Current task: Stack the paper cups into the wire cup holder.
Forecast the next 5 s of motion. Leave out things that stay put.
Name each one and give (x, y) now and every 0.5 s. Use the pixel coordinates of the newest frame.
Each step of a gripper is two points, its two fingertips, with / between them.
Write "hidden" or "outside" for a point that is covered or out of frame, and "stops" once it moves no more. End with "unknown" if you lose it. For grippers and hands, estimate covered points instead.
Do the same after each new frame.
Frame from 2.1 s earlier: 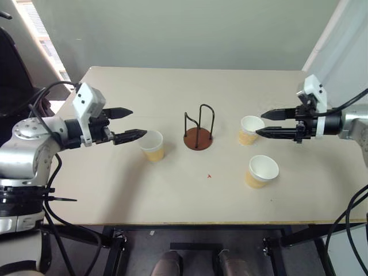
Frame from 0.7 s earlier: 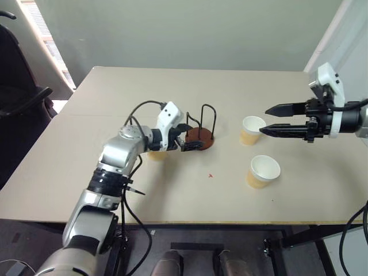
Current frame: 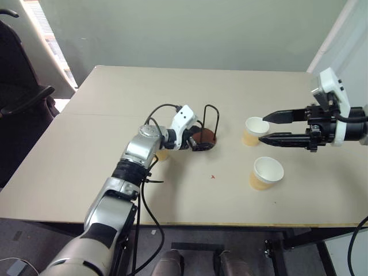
wire cup holder with wooden base: (204, 133) (204, 133) (206, 141) (212, 155) (218, 163) (218, 163) (216, 163) (216, 163) (216, 163) stops
yellow and white paper cup: (256, 131) (256, 131) (256, 131) (256, 131) (256, 131) (256, 131) (256, 131) (256, 131) (255, 131) (254, 131) (242, 125)
left gripper: (203, 129)/(213, 146) (212, 131)/(216, 137) (211, 139)/(213, 142) (217, 155)/(218, 158) (223, 164)/(224, 168) (212, 152)/(212, 179) (196, 135)/(195, 161) (172, 112)/(177, 136) (172, 112)/(175, 137) (177, 116)/(177, 143) (174, 109)/(174, 136)
right gripper: (262, 119)/(258, 139) (265, 119)/(260, 138) (270, 117)/(265, 136) (276, 120)/(273, 140) (278, 124)/(277, 147) (277, 123)/(275, 145) (267, 116)/(264, 137) (257, 113)/(254, 137) (254, 122)/(255, 143) (250, 129)/(250, 142) (244, 126)/(242, 132)

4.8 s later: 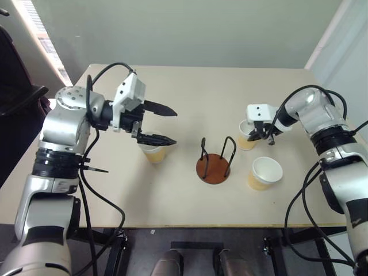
yellow and white paper cup: (249, 135) (231, 110) (217, 135) (220, 132) (221, 133) (214, 152) (213, 156) stops
left gripper: (178, 115)/(177, 142) (170, 101)/(170, 128) (171, 101)/(171, 128) (171, 101)/(171, 129) (171, 102)/(171, 129) (171, 102)/(171, 129) (165, 104)/(169, 133) (152, 121)/(155, 149) (147, 131)/(149, 156) (147, 139)/(147, 166) (153, 148)/(154, 159)
right gripper: (249, 135)/(247, 140) (236, 112)/(233, 120) (224, 139)/(223, 146) (230, 136)/(229, 144) (232, 136)/(230, 144) (218, 129)/(228, 150) (227, 103)/(229, 129) (235, 106)/(236, 133) (235, 108)/(238, 136) (229, 109)/(235, 139) (231, 116)/(238, 147)

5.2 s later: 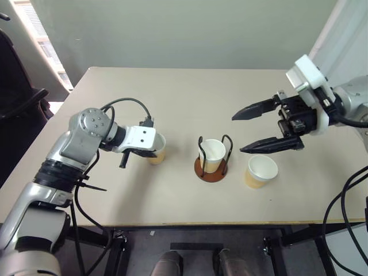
yellow and white paper cup: (154, 148) (160, 135) (187, 114) (202, 119) (216, 121) (219, 131) (221, 146) (221, 153) stops
left gripper: (156, 152)/(157, 156) (161, 139)/(163, 143) (184, 117)/(187, 124) (199, 121)/(202, 128) (213, 123)/(216, 130) (217, 133)/(219, 140) (224, 137)/(220, 152) (220, 122)/(210, 148) (191, 110)/(186, 136) (167, 100)/(167, 125) (169, 100)/(169, 126)
right gripper: (232, 119)/(240, 150) (251, 114)/(257, 140) (266, 120)/(270, 142) (270, 123)/(273, 146) (273, 126)/(274, 150) (273, 128)/(275, 151) (277, 126)/(279, 150) (279, 133)/(280, 157) (273, 152)/(275, 177) (269, 169)/(271, 193) (267, 177)/(267, 188)

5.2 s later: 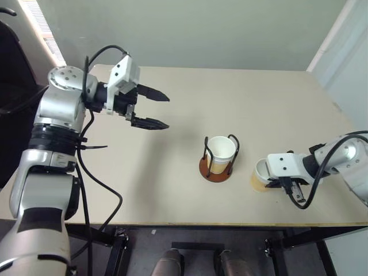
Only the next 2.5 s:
yellow and white paper cup: (267, 174) (249, 124) (228, 121) (223, 131) (220, 142) (219, 151)
left gripper: (170, 101)/(170, 126) (173, 107)/(170, 136) (174, 111)/(169, 140) (172, 109)/(169, 137) (170, 106)/(169, 133) (165, 101)/(166, 126)
right gripper: (267, 181)/(265, 186) (256, 129)/(251, 138) (235, 126)/(231, 135) (230, 122)/(228, 136) (230, 115)/(229, 134) (236, 114)/(235, 133)

